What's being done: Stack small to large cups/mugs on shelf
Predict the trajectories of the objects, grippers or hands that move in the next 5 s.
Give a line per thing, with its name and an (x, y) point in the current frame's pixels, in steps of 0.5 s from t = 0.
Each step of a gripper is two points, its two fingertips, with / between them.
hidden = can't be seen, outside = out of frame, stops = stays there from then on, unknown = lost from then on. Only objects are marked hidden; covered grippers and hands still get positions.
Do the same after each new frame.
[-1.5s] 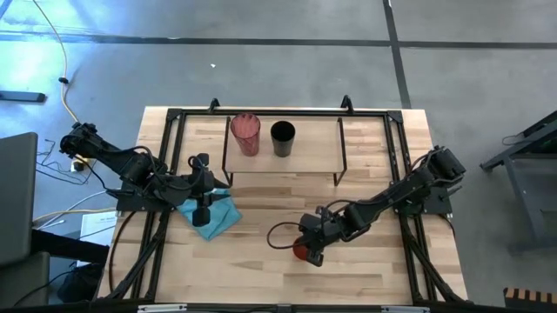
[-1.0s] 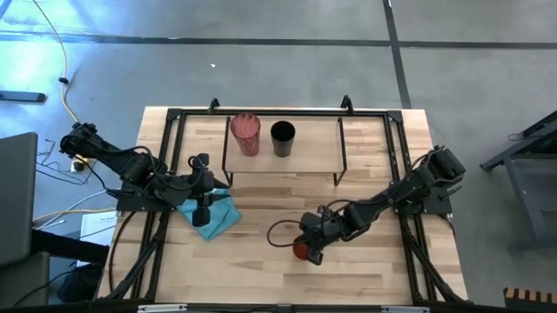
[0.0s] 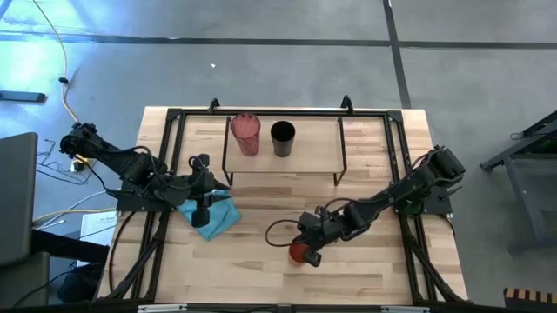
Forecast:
small red cup: (299, 252) (304, 224) (309, 197) (313, 165) (316, 144) stops
robot's right gripper: (300, 242)/(300, 241) (304, 222)/(304, 222) (315, 185)/(315, 185) (319, 151)/(319, 151) (323, 135)/(323, 135) (324, 125)/(324, 125) (319, 131)/(319, 131) (327, 133)/(327, 133) stops

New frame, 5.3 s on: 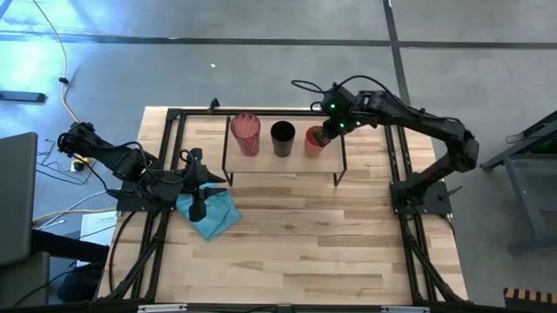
robot's left gripper: (227, 182)/(227, 189) (227, 182)/(227, 189) (227, 182)/(227, 189) (227, 182)/(227, 189) (226, 182)/(227, 189) (226, 182)/(227, 189) (226, 182)/(227, 189) (226, 171)/(226, 178) (171, 119)/(171, 127) (155, 97)/(156, 104) (154, 105)/(154, 114)
robot's right gripper: (322, 132)/(322, 132) (325, 130)/(325, 130) (322, 131)/(322, 131) (321, 134)/(323, 133) (320, 134)/(323, 131) (318, 134)/(323, 131) (320, 122)/(325, 118) (317, 116)/(318, 108) (347, 112)/(346, 102) (375, 91)/(377, 81) (402, 99)/(401, 87)

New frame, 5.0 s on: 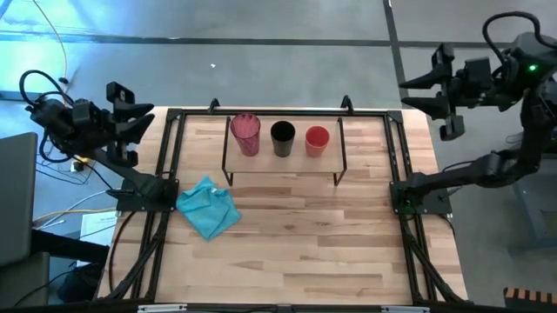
robot's left gripper: (154, 105)/(154, 114) (163, 113)/(164, 122) (160, 112)/(160, 120) (161, 110)/(162, 117) (163, 112)/(163, 119) (165, 115)/(166, 122) (166, 116)/(166, 123) stops
robot's right gripper: (402, 99)/(401, 87) (398, 111)/(397, 99) (399, 109)/(399, 99) (381, 115)/(380, 107) (363, 137)/(362, 128) (386, 140)/(385, 131) (401, 141)/(400, 132) (396, 140)/(396, 132) (391, 144)/(390, 137) (388, 146)/(387, 139) (365, 162)/(364, 155)

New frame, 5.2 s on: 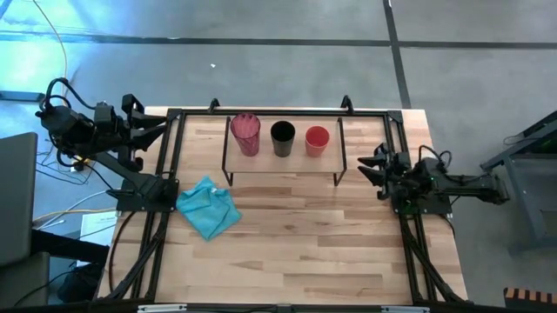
robot's left gripper: (168, 119)/(169, 126) (168, 118)/(168, 124) (168, 116)/(168, 122) (168, 117)/(168, 122) (174, 126)/(174, 132) (167, 124)/(168, 130) (132, 100)/(132, 106) (143, 105)/(142, 112) (132, 81)/(132, 86) (101, 95)/(102, 100) (110, 109)/(111, 115)
robot's right gripper: (358, 167)/(358, 160) (353, 177)/(352, 169) (349, 185)/(348, 178) stops

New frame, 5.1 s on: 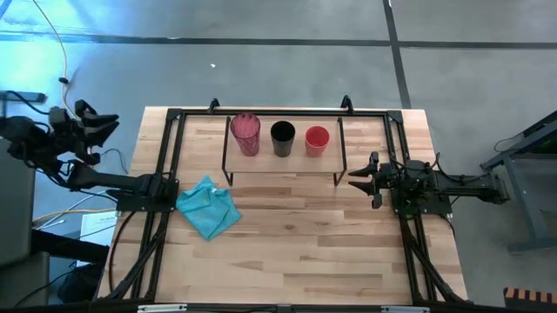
robot's left gripper: (117, 115)/(118, 120) (116, 115)/(116, 121) (108, 117)/(107, 124) (119, 119)/(119, 126) (141, 121)/(141, 127) (150, 124)/(149, 131) (155, 132)/(154, 138) (147, 125)/(146, 132) (134, 118)/(134, 121) (164, 134)/(164, 136) (175, 163)/(175, 165)

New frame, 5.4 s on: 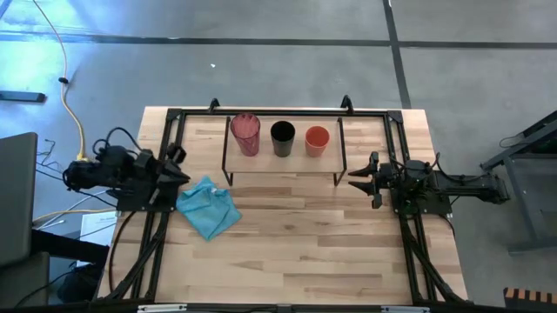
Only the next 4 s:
robot's left gripper: (188, 178)/(187, 180) (198, 192)/(197, 194) (209, 195)/(208, 196) (217, 189)/(217, 190) (218, 176)/(218, 177) (218, 176)/(218, 177) (218, 187)/(218, 189) (218, 190)/(217, 192) (217, 177)/(217, 179)

